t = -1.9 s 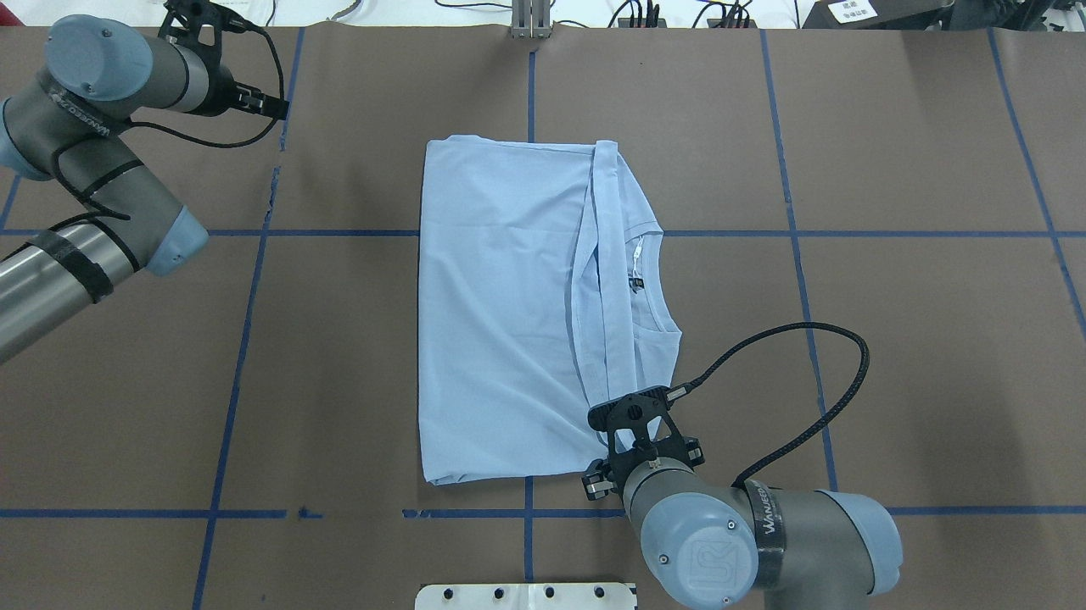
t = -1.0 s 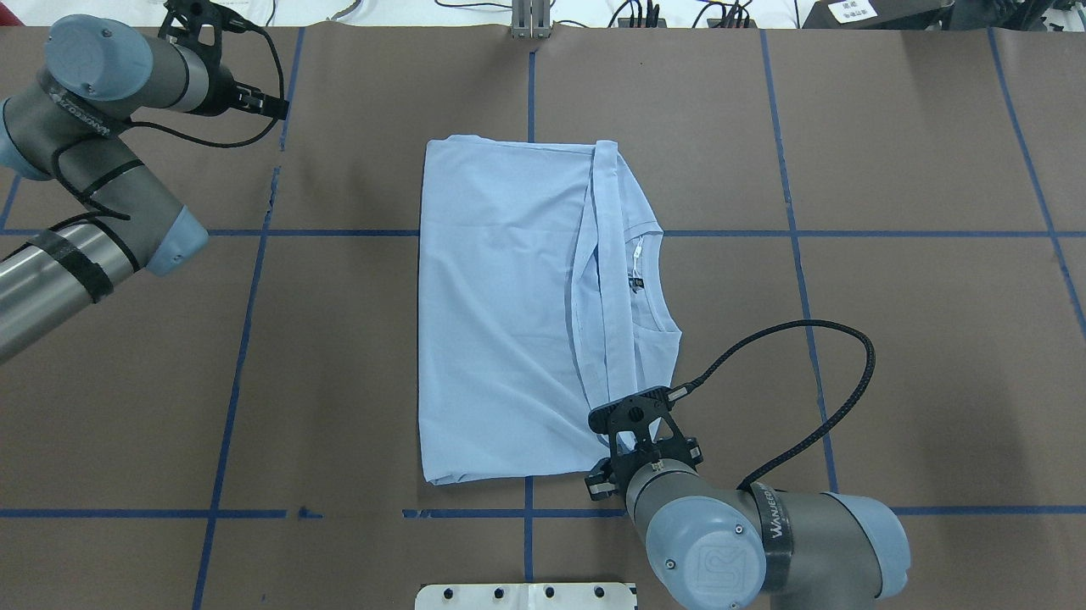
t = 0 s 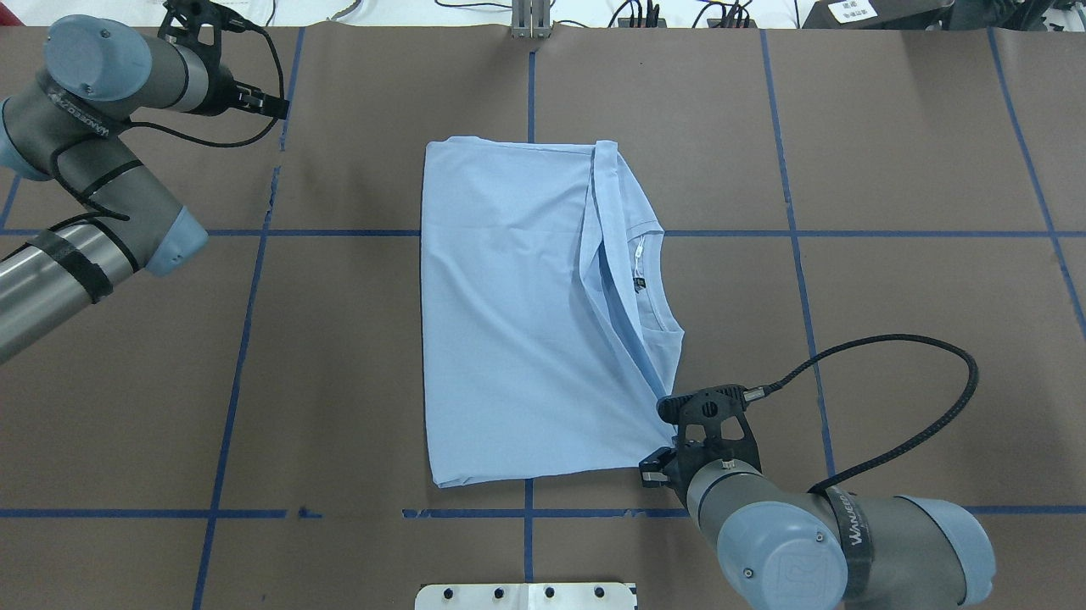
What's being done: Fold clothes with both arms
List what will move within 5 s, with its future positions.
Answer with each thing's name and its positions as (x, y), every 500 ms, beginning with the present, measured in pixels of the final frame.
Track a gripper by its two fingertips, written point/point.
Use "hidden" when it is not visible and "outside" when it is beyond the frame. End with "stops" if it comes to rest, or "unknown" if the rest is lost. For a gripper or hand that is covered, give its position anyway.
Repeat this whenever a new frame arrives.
robot's left gripper: (229, 89)/(284, 108) (228, 90)/(283, 109) (229, 90)/(284, 110) (230, 92)/(285, 112) (229, 93)/(285, 113) (230, 94)/(285, 114) (227, 96)/(282, 116) (226, 97)/(281, 116) (227, 98)/(282, 117) (243, 109)/(297, 126) (291, 207)/(344, 210)
robot's right gripper: (675, 444)/(675, 444) (685, 469)/(690, 468) (633, 405)/(694, 403) (605, 320)/(667, 315) (597, 297)/(628, 295) (610, 294)/(612, 294) (628, 293)/(629, 293) (660, 300)/(660, 300) (665, 303)/(673, 302) (636, 279)/(684, 278) (678, 292)/(738, 304)

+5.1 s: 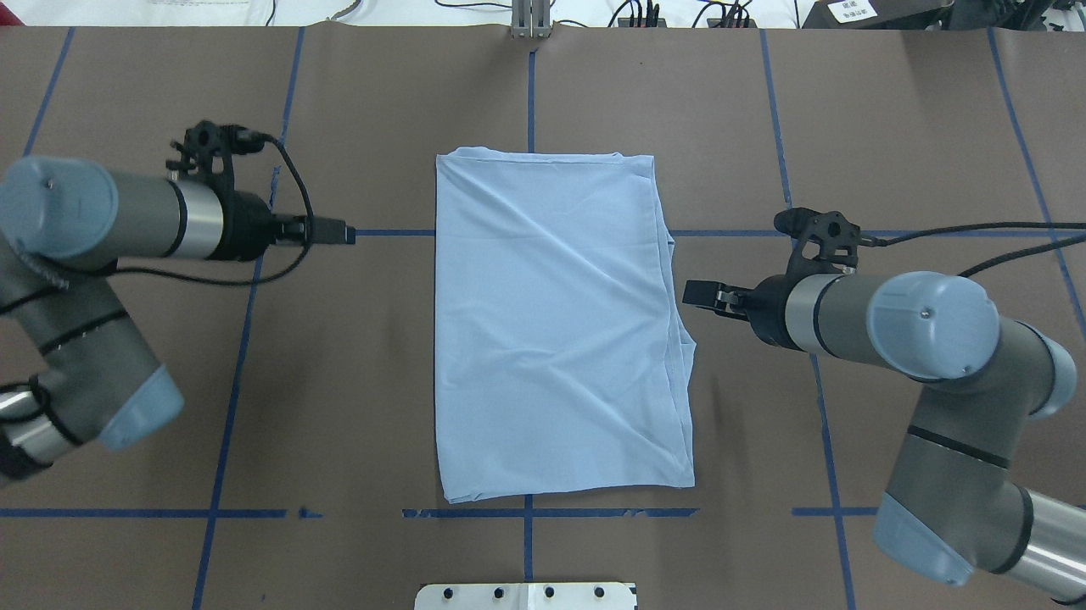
robot's left gripper: (301, 235)/(354, 236) (354, 396)/(407, 384) (420, 465)/(455, 449) (442, 480)/(476, 464) (446, 482)/(479, 465) (447, 483)/(481, 466) (457, 480)/(475, 472) (466, 476)/(467, 476) stops
robot's right gripper: (687, 297)/(746, 312) (697, 322)/(749, 350) (694, 329)/(745, 359) (693, 332)/(743, 362) (691, 335)/(742, 365) (689, 338)/(740, 367) (688, 342)/(738, 370) (668, 363)/(714, 396) (619, 407)/(663, 442) (624, 437)/(671, 471) (625, 452)/(673, 485)

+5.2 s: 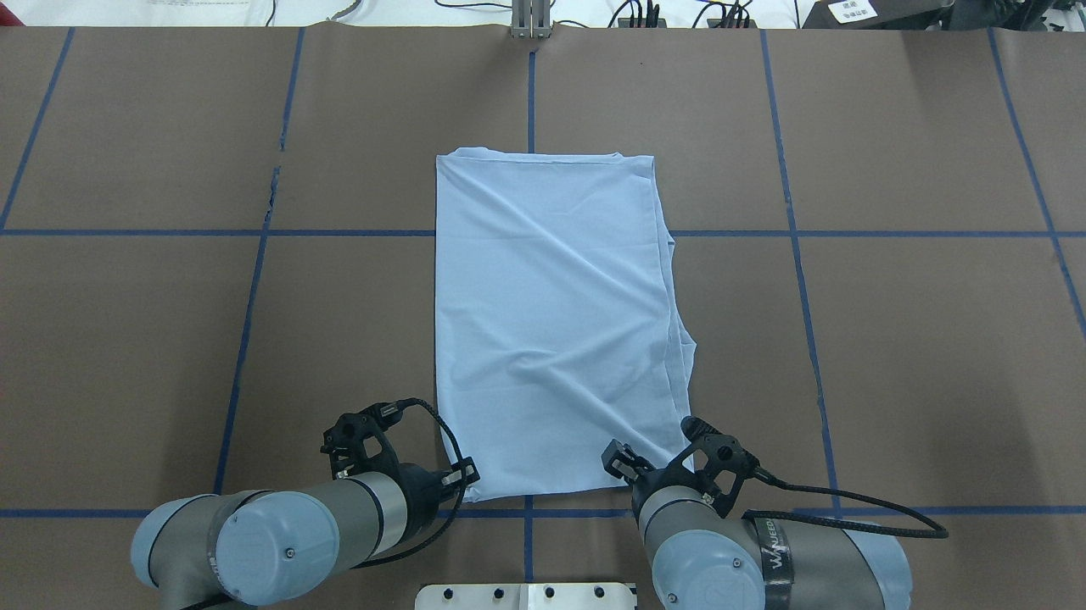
light blue T-shirt: (560, 327) (560, 327) (560, 327) (560, 327) (560, 327) (551, 345) (549, 389) (545, 384) (540, 363) stops
robot's left gripper: (468, 477)/(468, 476) (467, 477)/(468, 476) (467, 477)/(468, 476) (468, 477)/(468, 476) (470, 476)/(471, 476) (462, 483)/(463, 483) (426, 504)/(427, 504) (430, 457)/(431, 456) (434, 374)/(435, 374) (433, 323)/(434, 323) (436, 302)/(436, 301)
robot's right gripper: (625, 452)/(673, 486) (622, 452)/(669, 484) (620, 450)/(662, 479) (621, 452)/(647, 471) (631, 455)/(633, 457) (627, 444)/(629, 446) (654, 496)/(657, 498) (640, 435)/(642, 437) (609, 357)/(612, 359) (607, 323)/(609, 324) (592, 307)/(593, 308)

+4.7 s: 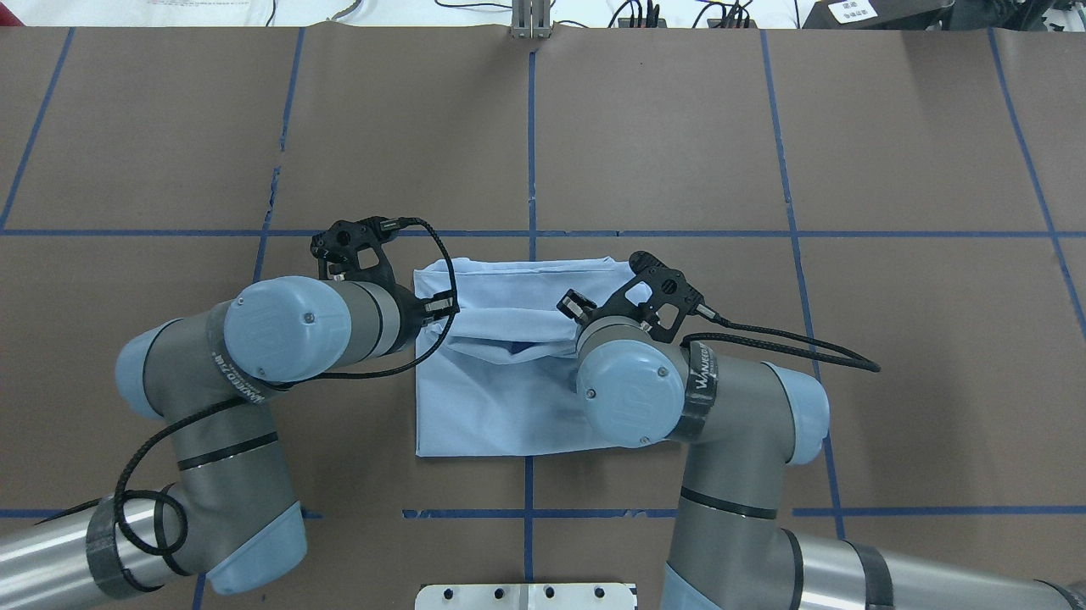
light blue T-shirt: (541, 358) (540, 354) (533, 347) (527, 340) stops
robot's left gripper: (433, 312)/(434, 312) (436, 301)/(437, 301) (436, 298)/(437, 298) (425, 275)/(427, 274) (391, 252)/(429, 249) (376, 247)/(437, 244) stops
robot's right gripper: (600, 316)/(602, 318) (594, 304)/(596, 305) (595, 286)/(607, 295) (599, 264)/(621, 280) (560, 267)/(616, 303) (535, 339)/(597, 357) (554, 313)/(615, 323) (617, 235)/(675, 241) (610, 192)/(668, 203) (567, 237)/(625, 250) (581, 273)/(611, 280)

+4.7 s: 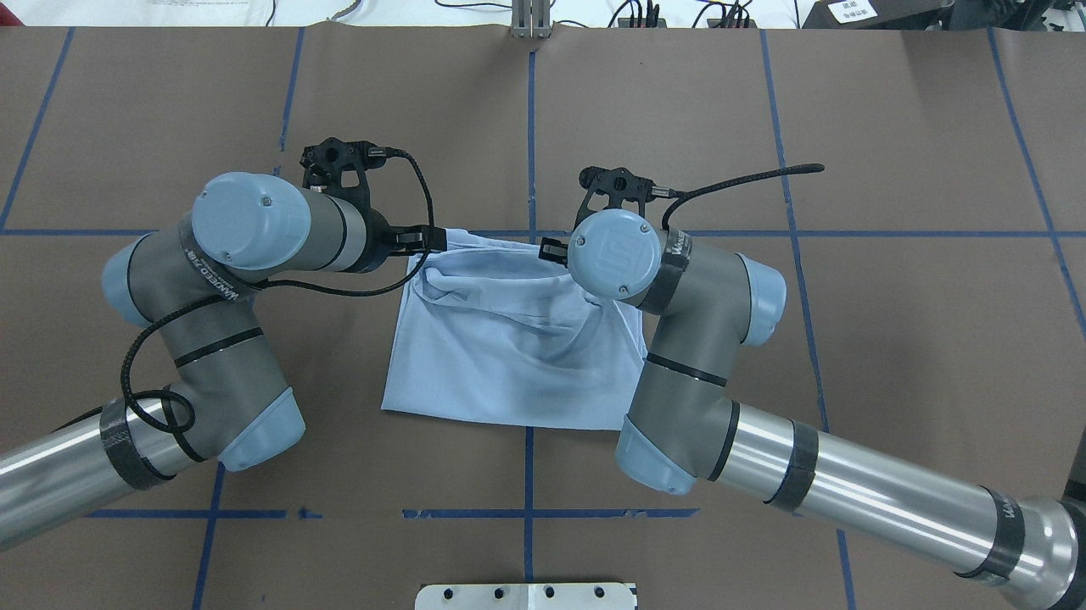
light blue T-shirt: (523, 336) (523, 336) (523, 336) (523, 336) (541, 321) (548, 315) stops
robot's left gripper: (377, 248)/(438, 245) (378, 250)/(438, 246) (377, 250)/(438, 247) (375, 251)/(436, 248) (375, 252)/(436, 248) (374, 256)/(434, 252) (401, 258)/(459, 246) (439, 253)/(463, 243) (451, 249)/(472, 240) stops
robot's right gripper: (566, 256)/(619, 268) (584, 276)/(614, 282) (587, 290)/(615, 296) (598, 292)/(600, 292) (625, 263)/(627, 263) (631, 245)/(648, 249) (624, 199)/(680, 209) (628, 195)/(690, 205) (631, 199)/(693, 210) stops

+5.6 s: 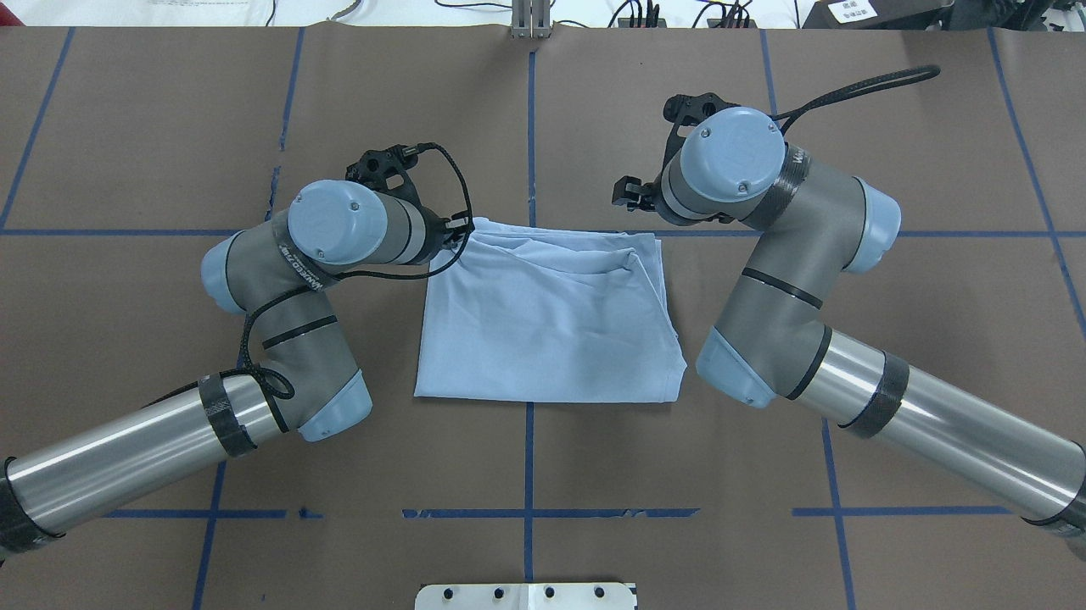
light blue T-shirt: (548, 315) (535, 306) (522, 296) stops
robot's left gripper: (452, 239)/(453, 239) (425, 213)/(426, 213) (419, 210)/(443, 205) (310, 191)/(373, 196) (59, 127)/(131, 159) outside outside outside outside outside outside
robot's right gripper: (633, 205)/(694, 215) (632, 206)/(694, 216) (631, 204)/(693, 214) (705, 173)/(770, 178) (958, 156)/(1029, 143) outside outside outside outside outside outside

